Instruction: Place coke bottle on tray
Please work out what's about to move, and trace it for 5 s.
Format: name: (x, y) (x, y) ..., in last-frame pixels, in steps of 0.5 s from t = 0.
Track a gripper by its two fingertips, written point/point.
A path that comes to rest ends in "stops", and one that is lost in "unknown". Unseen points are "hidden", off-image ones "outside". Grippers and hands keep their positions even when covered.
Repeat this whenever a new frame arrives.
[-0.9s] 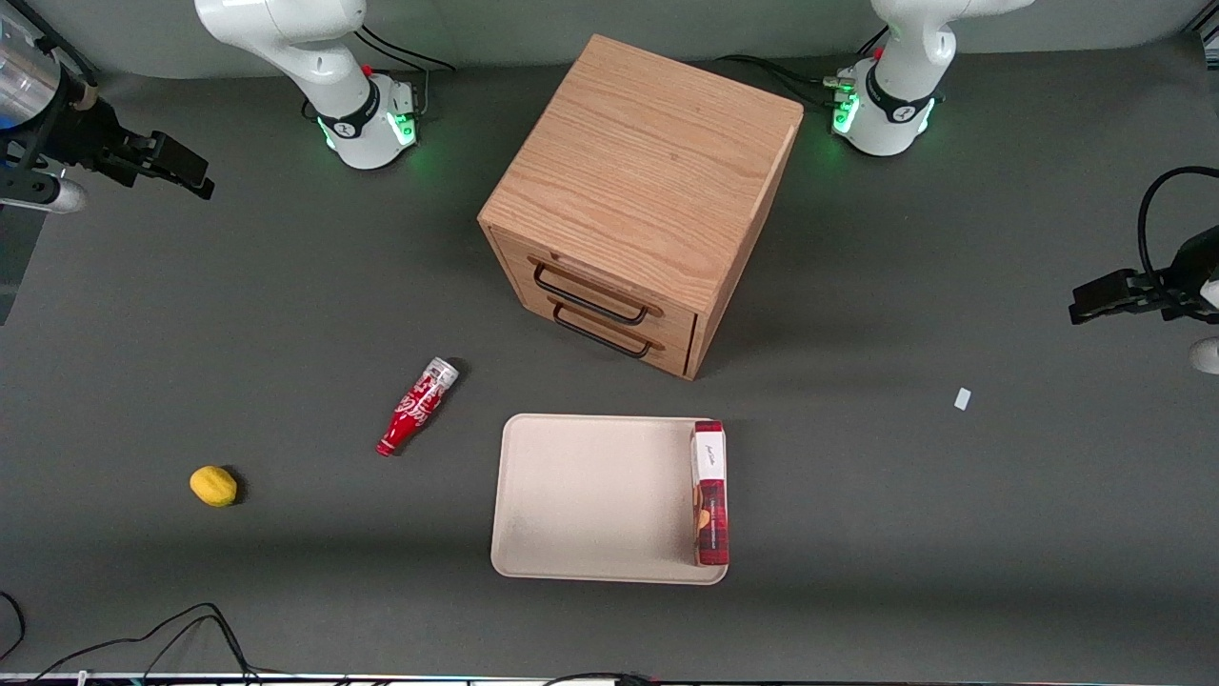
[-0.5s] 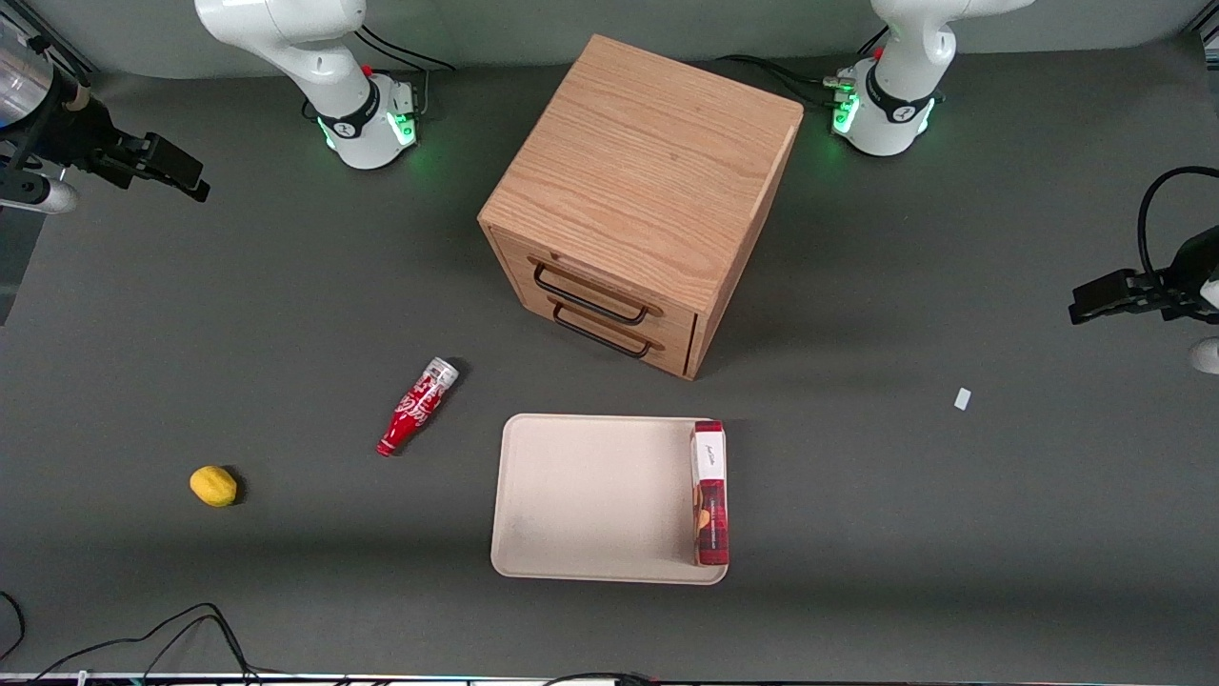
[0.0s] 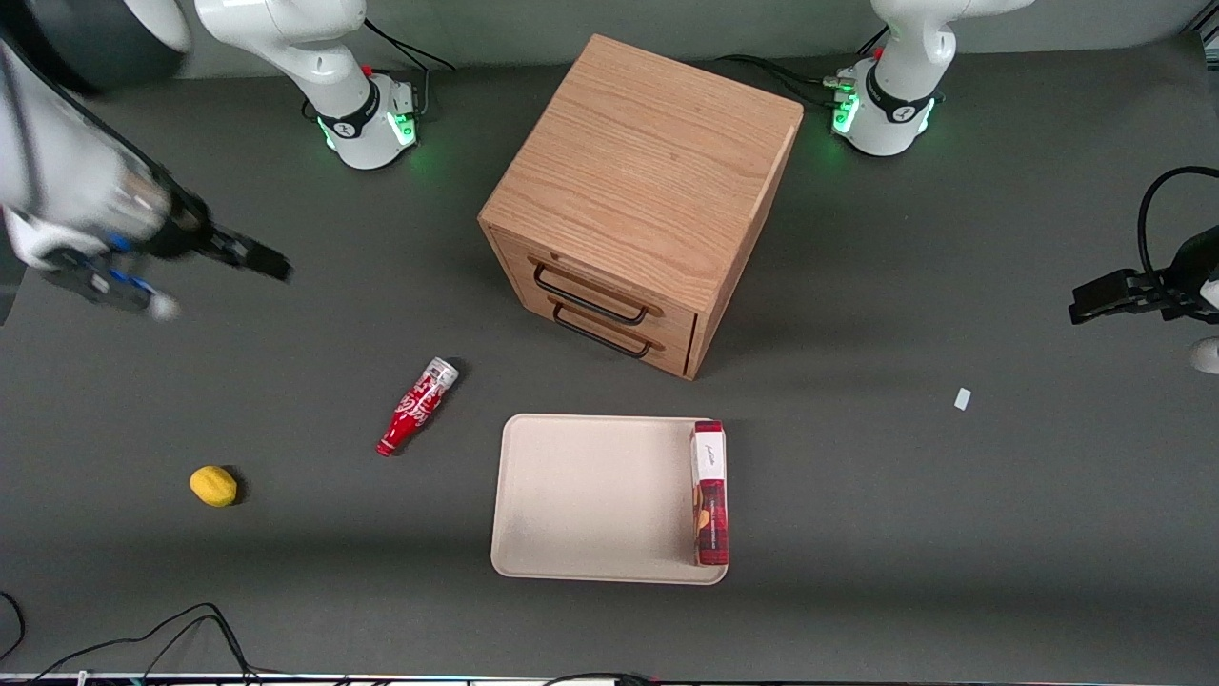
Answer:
red coke bottle: (419, 404) (419, 404) (419, 404) (418, 405) (418, 405) (412, 407) (387, 412) (362, 417) (434, 433) (517, 445) (526, 453)
gripper: (231, 257)/(290, 278) (374, 357)/(414, 390) (390, 379)/(425, 414) (401, 388)/(435, 421) (408, 389)/(440, 419) (415, 396)/(434, 415) (355, 404)/(381, 420) (308, 407)/(342, 417) (440, 427)/(473, 430) (514, 436)/(542, 436) (518, 446)/(545, 443)

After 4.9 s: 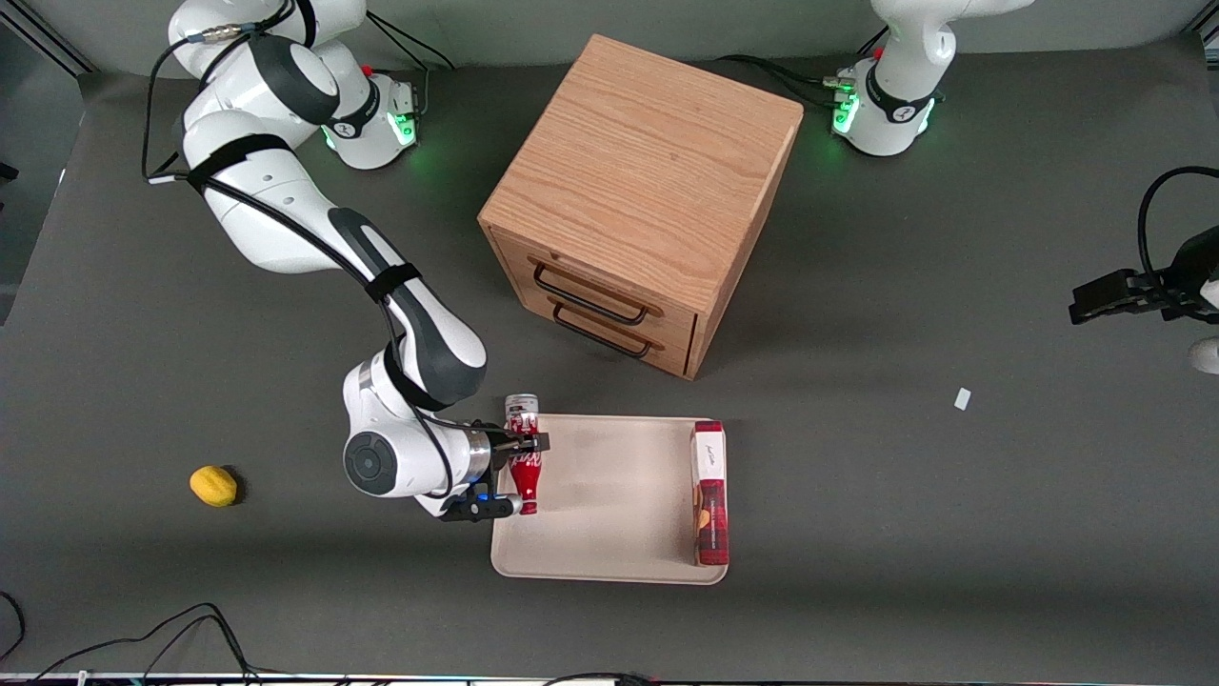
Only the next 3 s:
red coke bottle: (524, 452) (537, 464) (550, 476) (583, 483) (619, 484) (642, 484) (653, 484)
gripper: (518, 445)/(545, 442) (514, 462)/(540, 460) (510, 471)/(548, 468) (490, 472)/(539, 467) (262, 443)/(328, 447) (146, 322)/(216, 334) (156, 279)/(220, 291)

